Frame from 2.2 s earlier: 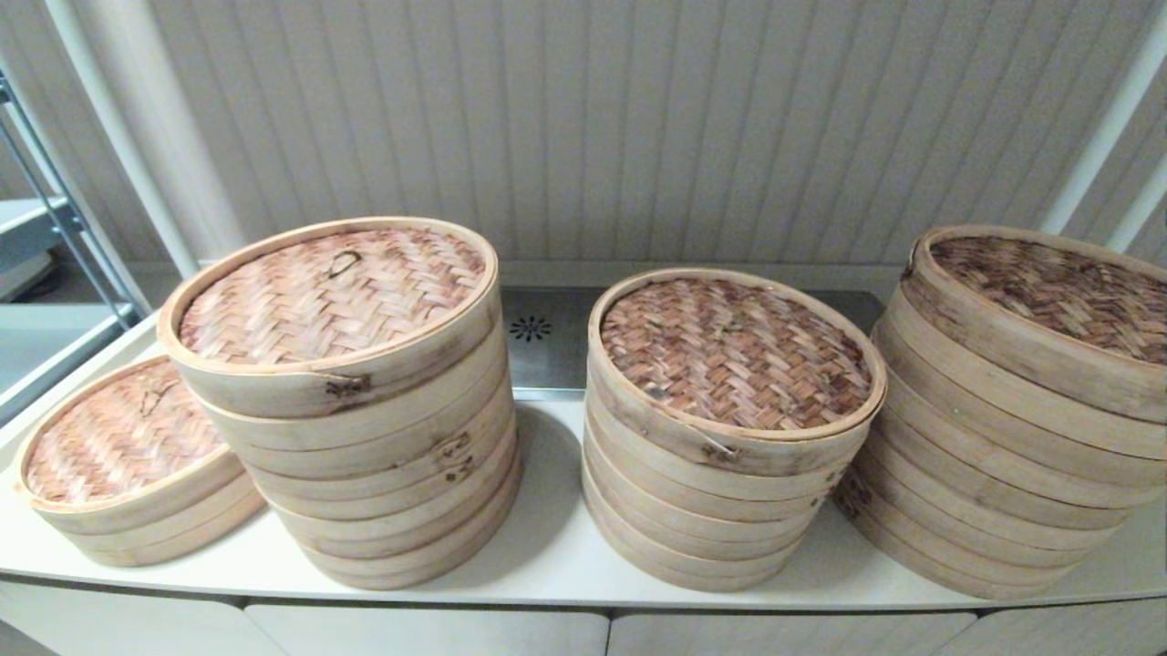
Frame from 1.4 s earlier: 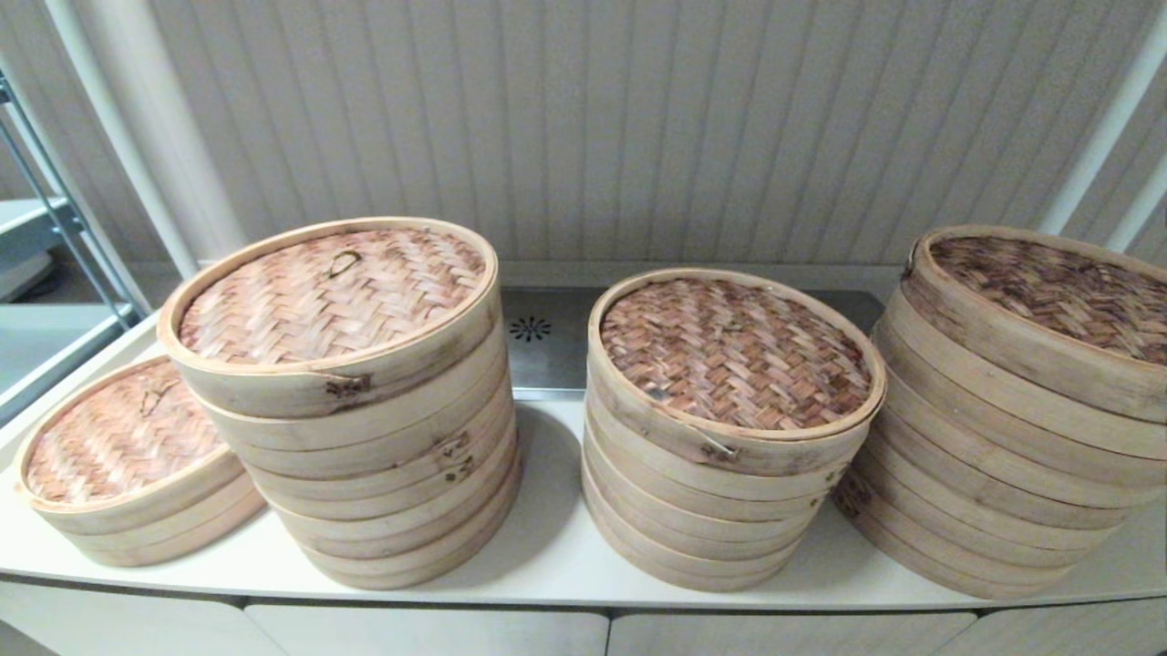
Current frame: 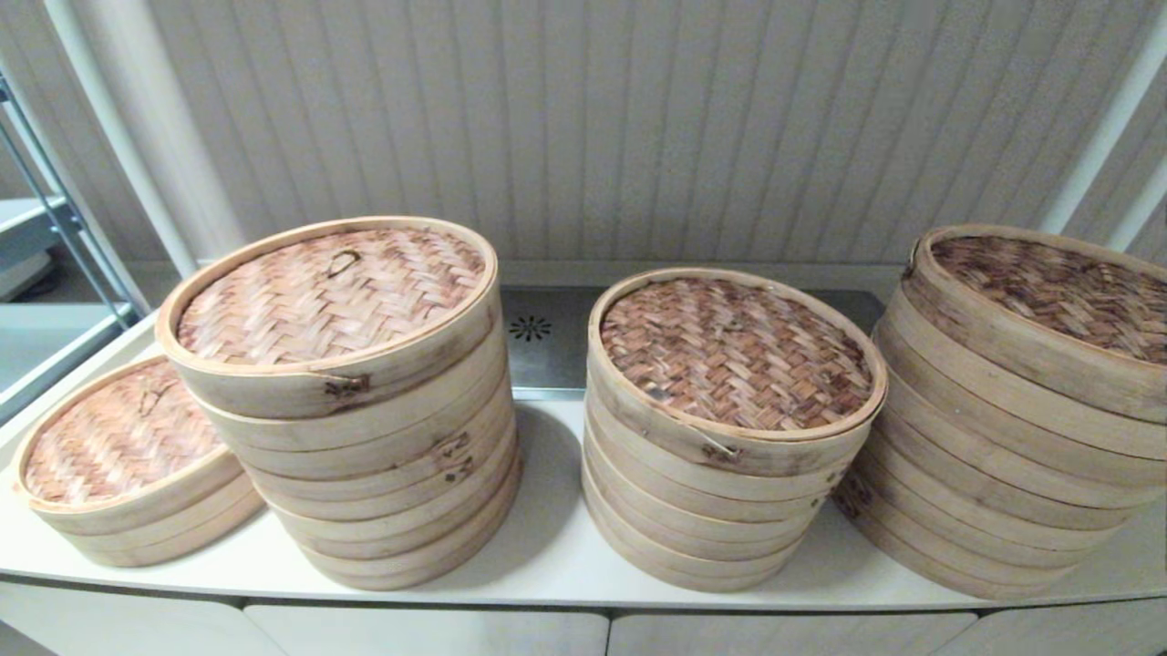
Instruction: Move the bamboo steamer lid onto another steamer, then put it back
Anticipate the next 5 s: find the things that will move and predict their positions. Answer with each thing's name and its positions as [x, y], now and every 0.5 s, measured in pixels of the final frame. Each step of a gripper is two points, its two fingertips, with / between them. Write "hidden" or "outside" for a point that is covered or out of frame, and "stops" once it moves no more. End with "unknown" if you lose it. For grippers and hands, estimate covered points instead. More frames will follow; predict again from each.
woven bamboo steamer lid: [139, 441] [139, 441] [139, 441] [139, 441] [139, 441] [139, 441] [137, 440] [130, 427] [117, 396] [103, 358] [88, 312]
robot's left gripper: outside [41, 414]/[44, 413] [72, 419]/[139, 409] [107, 406]/[184, 394] [125, 403]/[191, 392] [160, 400]/[161, 400] [160, 401]/[161, 401] [148, 379]/[149, 379] [133, 353]/[134, 353] [109, 316]/[110, 316] [72, 267]/[74, 266]

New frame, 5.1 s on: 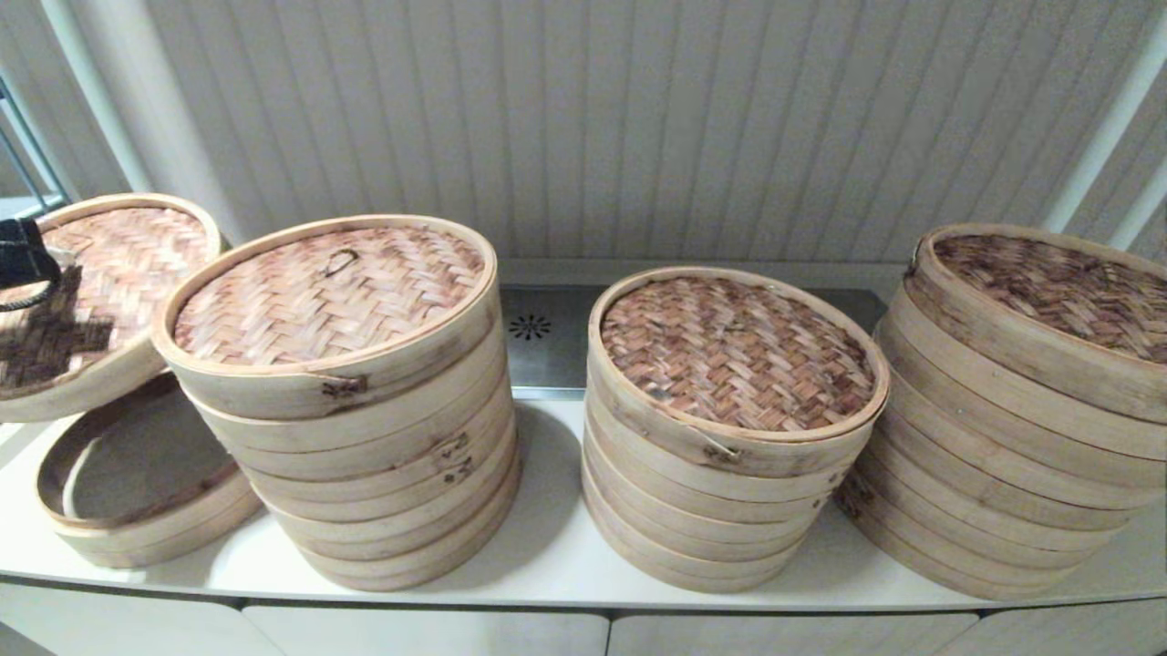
woven bamboo steamer lid: [86, 306] [98, 263] [110, 220] [149, 204] [205, 212] [241, 234] [260, 247] [283, 256] [295, 268] stops
robot's left gripper: [65, 259]/[67, 259] [2, 195]/[4, 194] [41, 148]/[43, 147] [131, 125]/[132, 124] [207, 142]/[209, 141] [248, 164]/[250, 164] [269, 174]/[271, 174] [298, 186]/[300, 186] [319, 196]/[320, 195] [324, 215]/[326, 215] [310, 215]/[337, 210]

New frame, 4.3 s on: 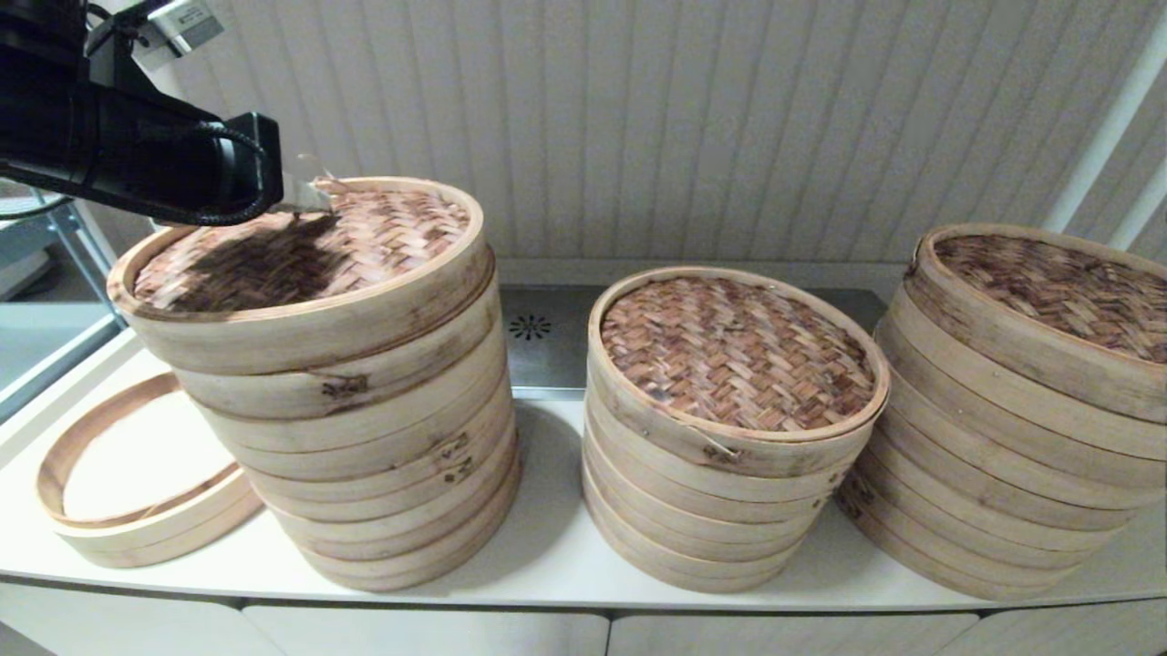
robot's left gripper: [324, 207]/[326, 206] [325, 216]/[327, 216] [286, 196]/[342, 185] [138, 106]/[243, 87] outside outside outside outside outside outside outside

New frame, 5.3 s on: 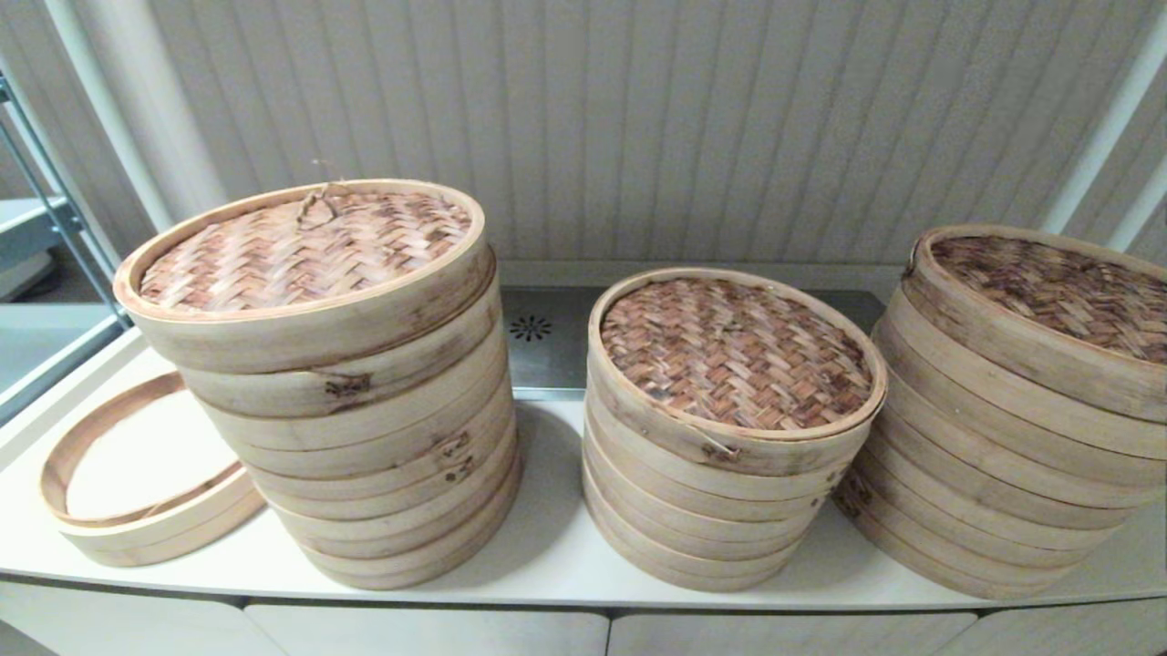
woven bamboo steamer lid: [301, 275] [301, 275] [301, 275] [301, 275] [301, 275] [301, 275] [301, 275] [301, 275] [299, 271] [276, 259] [216, 248]
robot's left gripper: outside outside outside outside [140, 173]/[197, 180] [236, 185]/[319, 196] [263, 195]/[355, 209] [303, 204]/[356, 212] [329, 208]/[331, 208] [312, 179]/[314, 179] [232, 164]/[234, 164]

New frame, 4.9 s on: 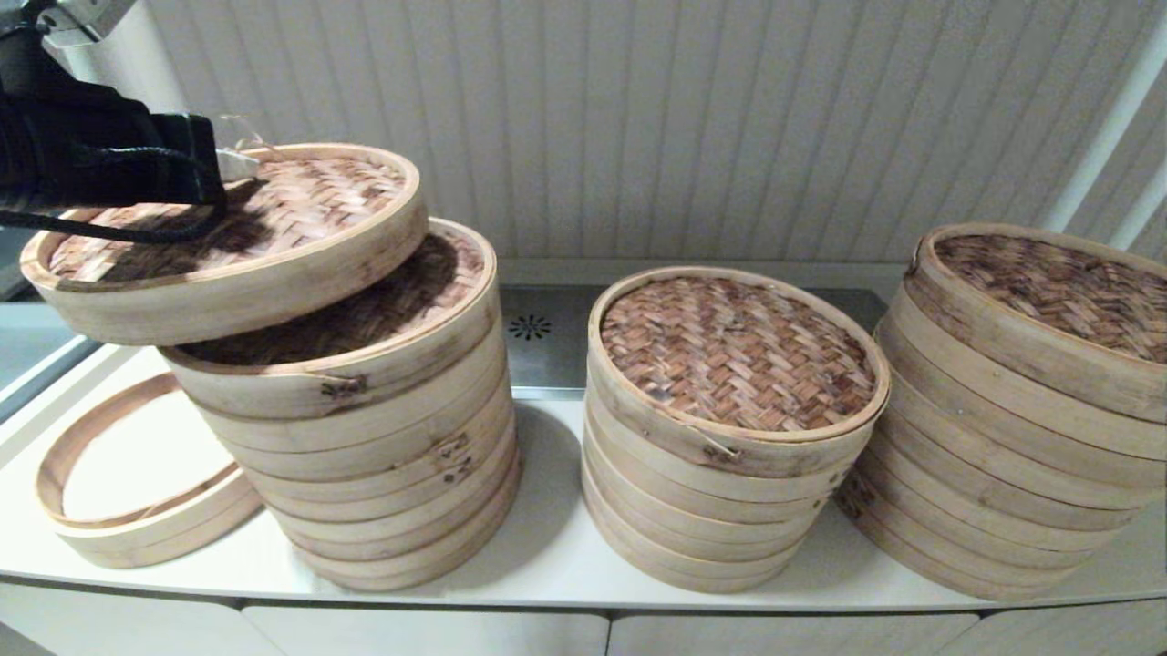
woven bamboo steamer lid: [226, 244] [153, 275] [79, 305] [14, 337] [53, 394] [90, 443] [123, 446] [131, 445] stops
robot's left gripper: [249, 165]/[251, 165] [84, 163]/[86, 163] outside outside outside [93, 386]/[95, 386] [140, 398]/[142, 397] [144, 390]/[146, 390] [147, 384]/[149, 384] [160, 390]/[162, 390] [149, 394]/[178, 389]

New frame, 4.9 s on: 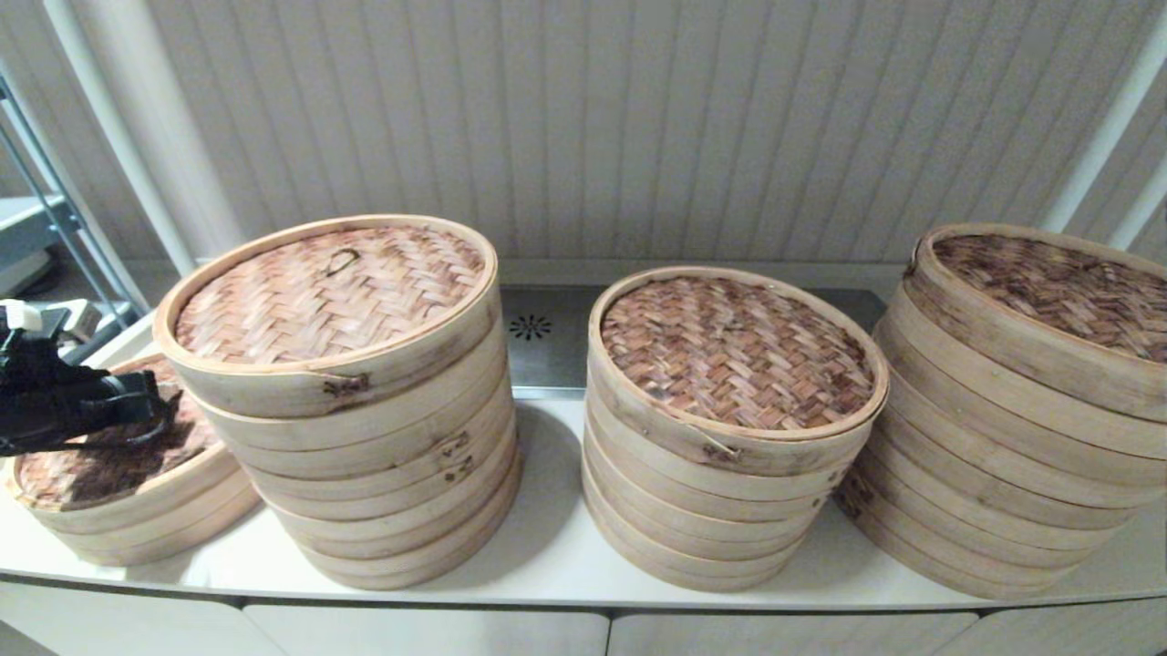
robot's left gripper: [154, 394]/[175, 391] [95, 369]/[164, 359] [30, 355]/[56, 352] outside outside outside outside outside stops

